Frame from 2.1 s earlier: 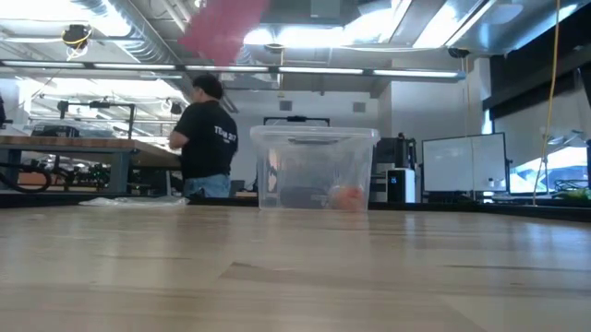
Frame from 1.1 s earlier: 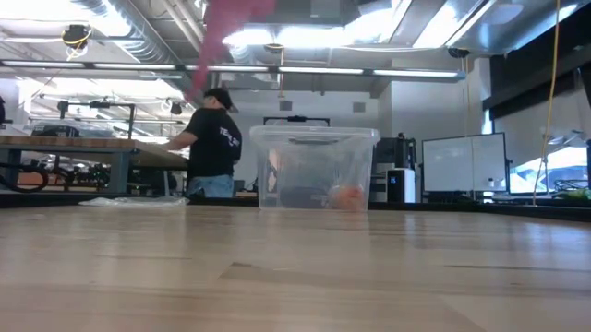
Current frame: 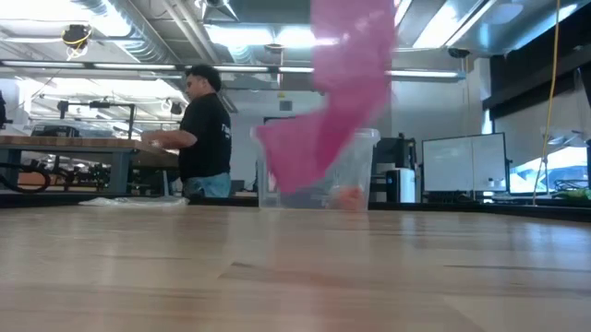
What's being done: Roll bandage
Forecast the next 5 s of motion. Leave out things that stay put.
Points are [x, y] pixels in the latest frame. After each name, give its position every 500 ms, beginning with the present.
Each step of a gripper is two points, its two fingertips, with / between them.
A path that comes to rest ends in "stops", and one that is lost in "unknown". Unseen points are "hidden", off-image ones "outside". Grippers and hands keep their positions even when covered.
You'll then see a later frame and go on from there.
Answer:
pink bandage: [339, 88] [382, 113] [382, 111] [374, 111] [370, 113] [358, 118] [251, 89] [332, 84] [414, 51] [419, 65] [376, 83]

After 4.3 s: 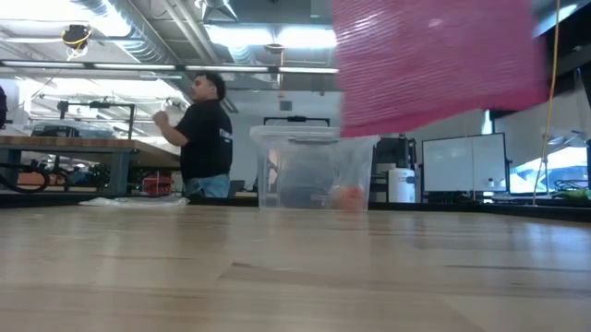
pink bandage: [436, 57] [393, 76] [351, 94] [319, 109] [332, 109] [345, 109] [332, 97] [287, 75] [276, 88] [265, 101] [338, 128]

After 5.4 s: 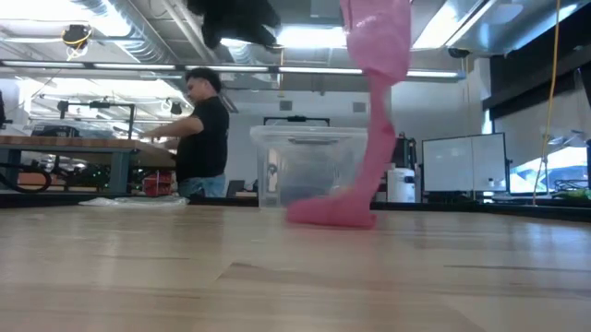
pink bandage: [369, 106] [284, 74] [311, 84] [336, 92] [336, 94] [334, 102] [355, 110] [347, 112] [333, 110] [337, 113] [347, 113]
robot's left gripper: [276, 47]/[279, 30] outside outside [331, 19]/[338, 11] outside [323, 25]/[332, 11] [337, 53]/[338, 52] [316, 66]/[320, 58] [306, 42]/[310, 26] [286, 72]/[287, 61] [317, 103]/[322, 95]

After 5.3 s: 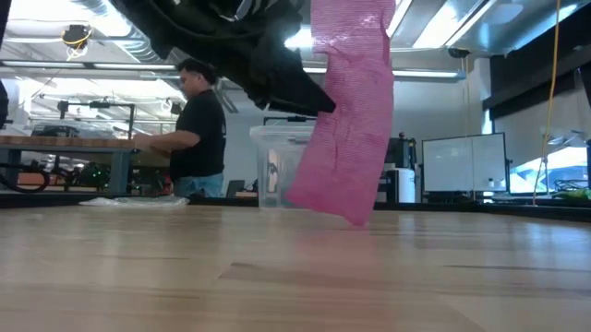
pink bandage: [347, 113] [345, 115] [334, 119] [337, 119] [343, 118] [344, 108] [379, 102] [419, 107] [422, 113] [417, 119] [411, 125]
robot's left gripper: [327, 113]/[334, 108] [324, 125]/[324, 124] [293, 215]/[293, 216] [291, 229]/[291, 229] [299, 195]/[299, 195] [314, 116]/[314, 115] [289, 85]/[291, 63] outside outside outside outside

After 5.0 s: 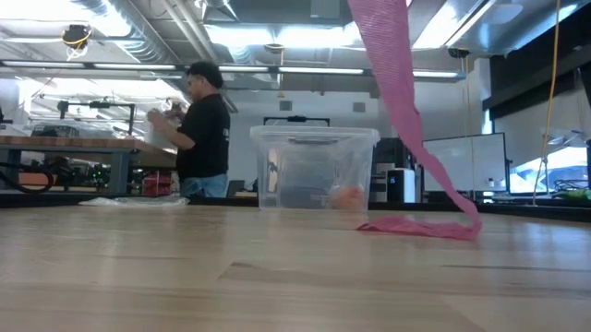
pink bandage: [411, 125] [409, 117] [408, 117] [387, 101] [396, 103] [400, 103] [408, 101] hidden hidden hidden hidden
robot's right gripper: outside outside outside outside [417, 57]/[393, 69] [399, 65]/[378, 75] outside outside outside outside outside

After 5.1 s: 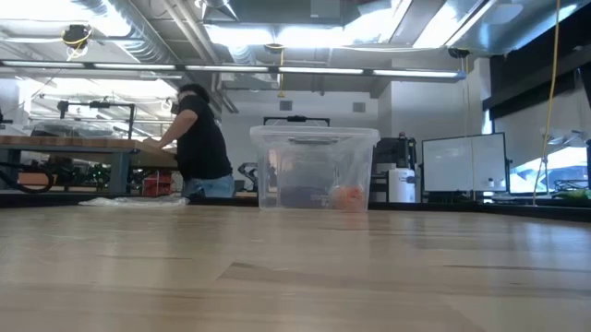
pink bandage: hidden hidden hidden [339, 60] [379, 86] [390, 130] [405, 124] [400, 123] [396, 122] [467, 80] [552, 18]
robot's right gripper: outside [330, 56]/[331, 58] [336, 10]/[341, 30] [375, 12]/[378, 41] outside outside/[433, 31] [440, 24]/[410, 59] [377, 28]/[365, 48] [373, 52]/[371, 55] outside outside

